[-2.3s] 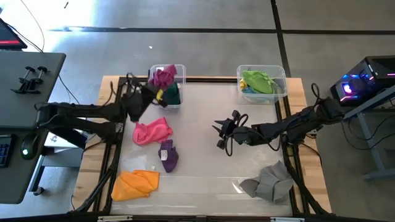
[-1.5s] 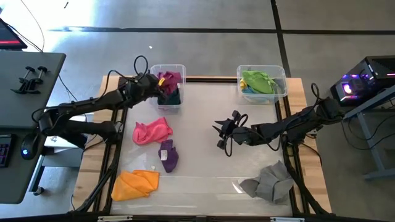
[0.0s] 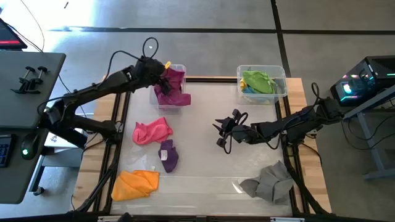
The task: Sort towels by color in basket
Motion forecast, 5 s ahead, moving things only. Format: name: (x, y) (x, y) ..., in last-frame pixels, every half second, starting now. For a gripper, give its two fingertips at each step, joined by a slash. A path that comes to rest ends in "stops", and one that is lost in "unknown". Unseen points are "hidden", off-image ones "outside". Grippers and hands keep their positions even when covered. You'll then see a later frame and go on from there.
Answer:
robot's left gripper: (164, 71)/(170, 78) (166, 80)/(172, 88) (161, 69)/(168, 76) (183, 99)/(184, 106) (182, 98)/(183, 100) (176, 88)/(176, 88) (168, 82)/(168, 82) (168, 79)/(172, 83) (157, 68)/(162, 72) (168, 84)/(171, 86) (168, 77)/(170, 79)

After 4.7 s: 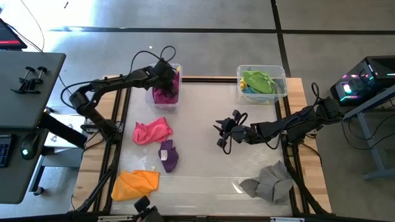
magenta towel: (165, 88) (165, 88) (165, 88) (166, 89) (168, 89) (174, 89) (178, 89) stops
clear plastic basket: (164, 86) (164, 86) (164, 86) (164, 86) (166, 86) (172, 86) (177, 86) stops
robot's left gripper: (171, 83)/(173, 85) (164, 78)/(167, 80) (170, 86)/(172, 89) (165, 86)/(167, 89) (136, 83)/(139, 84) (147, 84)/(150, 86) (154, 84)/(157, 85) (153, 88)/(155, 90) (170, 118)/(171, 121) (165, 139)/(166, 142) (148, 131)/(153, 134)

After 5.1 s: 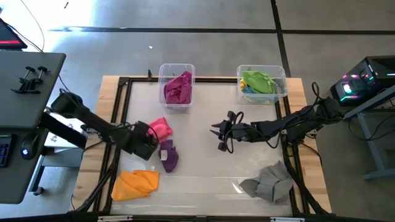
bright pink towel: (152, 131) (160, 129) (179, 125) (194, 123) (198, 131) (207, 129) (243, 93) (260, 80) (264, 87) stops
robot's left gripper: (146, 131)/(153, 134) (154, 133)/(156, 135) (180, 128)/(180, 128) (193, 128)/(193, 128) (200, 136)/(200, 136) (193, 128)/(193, 133) (185, 121)/(187, 126) stops
robot's right gripper: (210, 130)/(212, 126) (210, 129)/(212, 125) (209, 131)/(209, 127) (203, 137)/(204, 126) (198, 138)/(199, 128) (206, 129)/(206, 128) (257, 83)/(258, 82) (259, 80)/(260, 79) (263, 86)/(269, 82) (260, 85)/(264, 82) (260, 86)/(262, 85)

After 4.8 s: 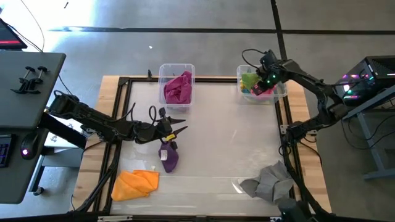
dark purple towel: (169, 155) (169, 155) (169, 155) (169, 155) (171, 153) (175, 150) (179, 146) (180, 113) (178, 93) stops
robot's left gripper: (186, 121)/(188, 126) (186, 122)/(187, 127) (173, 140)/(173, 145) (170, 148)/(172, 153) (175, 151)/(175, 156) (180, 145)/(180, 145) (185, 143)/(185, 143) (184, 106)/(184, 107) (178, 75)/(179, 77) (177, 77)/(180, 81) (175, 84)/(176, 85)
robot's right gripper: (260, 90)/(262, 88) (259, 79)/(262, 77) (231, 120)/(231, 117) (224, 136)/(224, 133) (218, 136)/(218, 133) (215, 137)/(215, 134) (215, 137)/(215, 135) (215, 135)/(215, 132) stops

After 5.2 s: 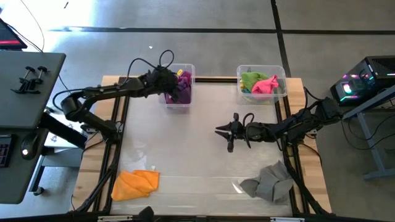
orange towel: (135, 185) (135, 185) (135, 185) (135, 185) (135, 185) (139, 182) (165, 165) (199, 137) (206, 133) (226, 123) (252, 95)
robot's left gripper: (178, 85)/(179, 86) (179, 80)/(182, 83) (174, 139)/(174, 144) (150, 172)/(152, 175) (131, 173)/(138, 176) (137, 180)/(142, 185) (167, 160)/(167, 161) (197, 133)/(197, 133) (201, 134)/(201, 134) (192, 129)/(192, 132) (191, 129)/(192, 132)
robot's right gripper: (215, 131)/(215, 129) (215, 131)/(216, 129) (215, 131)/(216, 128) (215, 132)/(215, 129) (215, 129)/(215, 126) (215, 129)/(215, 127) (214, 136)/(214, 134) (203, 136)/(203, 130) (199, 137)/(199, 130) (214, 130)/(214, 129) (253, 87)/(255, 86)

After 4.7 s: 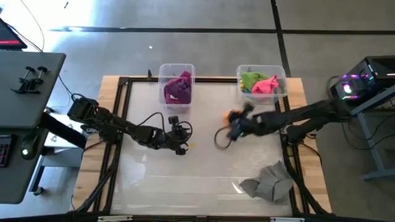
orange towel: (233, 119) (264, 80) (264, 83) (261, 83) (259, 83) stops
gray towel: (270, 183) (270, 183) (270, 183) (270, 183) (270, 183) (270, 183) (270, 183) (270, 183) (270, 183) (269, 184) (252, 168)
robot's right gripper: (228, 119)/(228, 118) (261, 79)/(263, 78) (257, 82)/(261, 80) (255, 77)/(262, 73) (256, 82)/(262, 79) (253, 87)/(257, 85) (254, 87)/(257, 85) (240, 127)/(241, 123) (259, 163)/(261, 160) (270, 183)/(277, 178) (267, 187)/(270, 183)

